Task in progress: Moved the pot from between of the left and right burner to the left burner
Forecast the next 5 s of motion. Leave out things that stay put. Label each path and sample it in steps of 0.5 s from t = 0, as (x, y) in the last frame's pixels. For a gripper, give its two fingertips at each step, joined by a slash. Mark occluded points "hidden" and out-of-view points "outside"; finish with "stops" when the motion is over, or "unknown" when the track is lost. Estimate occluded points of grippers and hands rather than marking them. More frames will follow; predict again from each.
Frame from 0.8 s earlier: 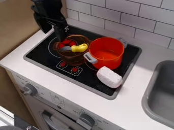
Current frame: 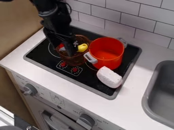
transparent amber pot: (73, 50) (73, 50) (73, 50) (70, 50) (59, 50) (48, 49) (45, 38) (45, 27) (52, 28) (61, 32) (63, 35)
toy knife with yellow handle: (74, 48) (74, 48) (74, 48) (72, 49) (61, 49) (51, 49) (47, 38) (47, 27) (55, 28) (64, 33) (66, 35)
black robot gripper: (71, 56)/(55, 48) (76, 62)/(61, 50) (74, 64)/(64, 52) (76, 70)/(70, 59) (67, 68)/(63, 60) (58, 66)/(55, 62) (54, 55)/(52, 51) (53, 43)/(51, 40) (60, 42)/(58, 39) (69, 46)/(67, 42) (70, 48)/(63, 42)

